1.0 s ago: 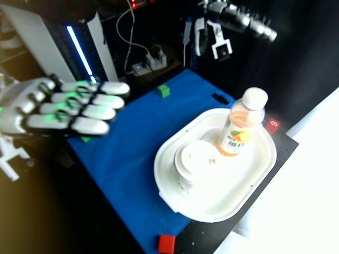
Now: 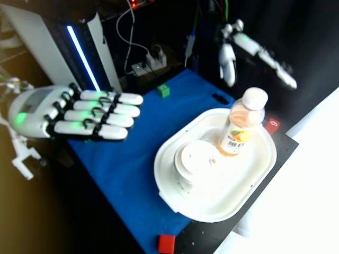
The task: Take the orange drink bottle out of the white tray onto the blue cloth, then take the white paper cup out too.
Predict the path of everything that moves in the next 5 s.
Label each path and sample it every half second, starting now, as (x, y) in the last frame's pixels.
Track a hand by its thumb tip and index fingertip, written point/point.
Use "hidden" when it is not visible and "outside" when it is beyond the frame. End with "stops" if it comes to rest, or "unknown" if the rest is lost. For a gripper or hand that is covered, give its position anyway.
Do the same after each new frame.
orange drink bottle: (240, 124) (238, 127) (236, 128) (231, 117) (218, 90) (191, 59) (178, 67) (174, 100) (174, 123) stops
left robot hand: (104, 110)/(142, 99) (103, 111)/(142, 102) (103, 112)/(142, 103) (104, 112)/(143, 104) (105, 114)/(143, 105) (106, 116)/(144, 108) (107, 117)/(144, 110) (106, 119)/(144, 112) (106, 120)/(144, 113) (117, 123)/(156, 117) (167, 135)/(209, 132)
right robot hand: (230, 86)/(295, 87) (221, 110)/(291, 125) (214, 128)/(272, 141) (208, 121)/(257, 131) (199, 97)/(244, 108) (180, 64)/(204, 78) (172, 55)/(199, 73) (172, 64)/(217, 84) (174, 68)/(232, 87) (178, 64)/(239, 80) (186, 64)/(246, 74)

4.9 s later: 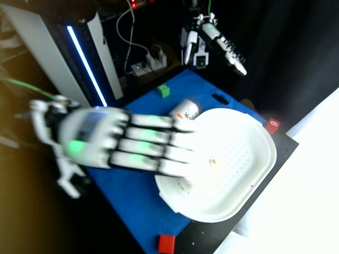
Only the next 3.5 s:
white paper cup: (195, 166) (195, 166) (193, 166) (181, 150) (156, 128) (121, 138) (121, 142) (121, 143)
left robot hand: (159, 132)/(201, 128) (199, 146)/(238, 150) (188, 144)/(225, 159) (174, 126)/(210, 138) (148, 102)/(180, 109) (112, 114)/(142, 125) (112, 120)/(147, 135) (101, 112)/(139, 121)
right robot hand: (186, 64)/(246, 74) (189, 64)/(248, 72) (189, 64)/(249, 72) (191, 64)/(250, 72) (193, 63)/(251, 70) (194, 63)/(251, 69) (195, 63)/(252, 67) (197, 61)/(253, 65)

